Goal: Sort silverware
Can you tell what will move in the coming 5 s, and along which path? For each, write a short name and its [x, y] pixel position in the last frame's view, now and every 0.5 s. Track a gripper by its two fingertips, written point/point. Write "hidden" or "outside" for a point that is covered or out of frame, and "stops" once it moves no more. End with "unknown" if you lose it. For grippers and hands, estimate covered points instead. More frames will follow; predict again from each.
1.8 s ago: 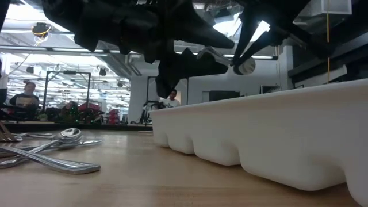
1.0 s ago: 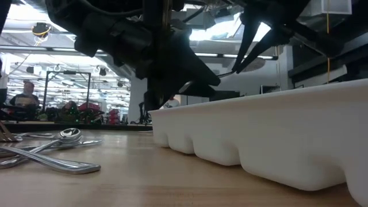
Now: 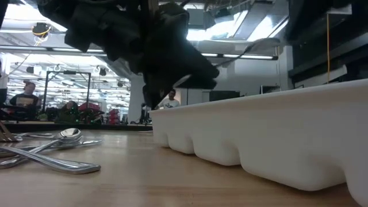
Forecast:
silver spoon: [227, 63] [273, 76] hidden hidden hidden hidden hidden hidden hidden hidden hidden
robot's left gripper: [215, 83]/[217, 77] [279, 84]/[284, 76] [270, 134]/[277, 128] [280, 104]/[291, 90] [236, 57]/[241, 48] [180, 97]/[185, 96] [160, 119]/[164, 118] [161, 128]/[164, 128] [162, 133]/[164, 134] [165, 131]/[165, 131] [189, 93]/[189, 93]
robot's right gripper: [291, 36]/[292, 36] outside outside outside outside [267, 34]/[268, 34] [247, 49]/[247, 49] [244, 53]/[244, 53] [244, 53]/[244, 53] [244, 54]/[244, 54] [257, 59]/[257, 59]

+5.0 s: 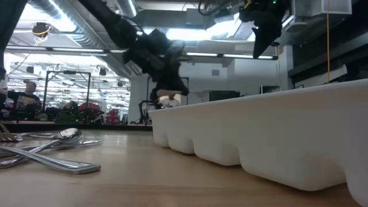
silver fork: [179, 93] [207, 82] [198, 109] hidden hidden hidden hidden hidden hidden hidden hidden
robot's left gripper: [189, 93]/[189, 93] [213, 84]/[214, 83] [211, 116]/[212, 116] [209, 125]/[215, 123] [210, 106]/[216, 101] [194, 59]/[198, 55] [160, 67]/[162, 65] [152, 81]/[154, 80] [153, 82]/[155, 81] [155, 81]/[157, 80] [155, 81]/[158, 79]
robot's right gripper: [257, 59]/[257, 59] [264, 60]/[264, 60] [257, 58]/[257, 58] [257, 58]/[257, 58] [257, 58]/[257, 58] [248, 69]/[248, 69] [243, 108]/[240, 109] [250, 130]/[246, 130] [249, 139]/[246, 139] [249, 142]/[248, 142] [247, 142]/[246, 142]

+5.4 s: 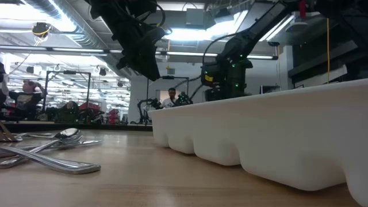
silver table knife: hidden hidden hidden [173, 101] [166, 87] [160, 75] [159, 69] [157, 64] stops
robot's left gripper: [155, 81]/[158, 79] [155, 80]/[159, 79] [150, 48]/[153, 44] [131, 34]/[135, 31] [136, 47]/[139, 44] [145, 53]/[149, 52] [150, 55]/[157, 51] [155, 69]/[164, 66] [153, 71]/[162, 68] [153, 71]/[162, 68] [155, 75]/[160, 74]
robot's right gripper: [231, 135]/[231, 135] [214, 129]/[213, 129] [194, 119]/[195, 120] [174, 100]/[174, 101] [162, 76]/[162, 78] [159, 55]/[159, 57] [160, 49]/[161, 51] stops

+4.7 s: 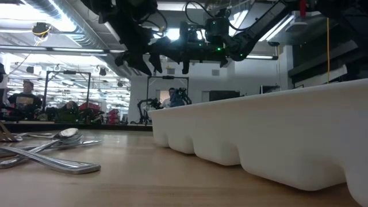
silver table knife: [156, 62] [156, 62] [150, 56] [144, 45] [154, 30] [173, 20] [215, 36] [219, 70] [204, 97] hidden hidden
robot's left gripper: [153, 75]/[162, 72] [158, 74]/[158, 74] [157, 70]/[157, 70] [146, 60]/[146, 60] [153, 49]/[153, 49] [175, 35]/[176, 35] [224, 64]/[224, 63] [216, 115]/[217, 114] [216, 122]/[217, 121] [214, 123]/[221, 116] [221, 72]/[228, 61]
robot's right gripper: [161, 47]/[161, 49] [160, 47]/[161, 49] [160, 48]/[161, 50] [169, 46]/[168, 48] [178, 24]/[178, 26] outside [246, 9]/[247, 12] [265, 15]/[265, 17] [267, 35]/[267, 37] [272, 53]/[272, 55] [281, 73]/[281, 75]

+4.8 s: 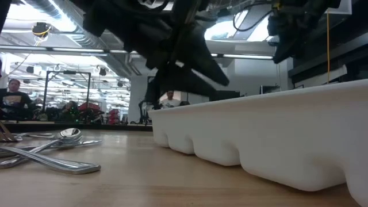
silver utensil with curved handle: hidden hidden hidden hidden hidden hidden hidden hidden hidden [240, 82] [270, 70]
robot's left gripper: [219, 95]/[227, 85] [219, 60]/[224, 51] [207, 75]/[211, 68] [202, 80]/[205, 74] [202, 80]/[206, 73] [202, 80]/[206, 73] [202, 81]/[206, 74] [202, 81]/[206, 73] [205, 78]/[209, 73] [205, 71]/[208, 63] [193, 55]/[196, 46]
robot's right gripper: [275, 61]/[276, 63] [288, 91]/[291, 93] [294, 125]/[299, 126] [293, 126]/[299, 129] [304, 129]/[310, 133] [296, 134]/[301, 139] [297, 137]/[297, 137] [279, 131]/[280, 132] [265, 117]/[265, 117] [268, 95]/[268, 96] [303, 76]/[303, 76]

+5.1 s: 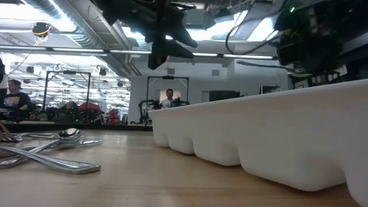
robot's left gripper: [193, 56]/[196, 47] [194, 56]/[197, 48] [194, 56]/[197, 48] [195, 55]/[196, 48] [196, 54]/[195, 50] [198, 54]/[197, 53] [207, 85]/[205, 87] [191, 93]/[192, 90] [164, 101]/[168, 97] [164, 98]/[168, 93] [159, 83]/[164, 77]
robot's right gripper: [314, 73]/[314, 73] [340, 92]/[340, 92] [339, 111]/[339, 112] [336, 120]/[341, 127] [353, 117]/[359, 124] [329, 64]/[332, 73] [297, 7]/[297, 20] [251, 39]/[251, 44] [227, 95]/[222, 94] [214, 123]/[208, 120] [210, 142]/[204, 139]

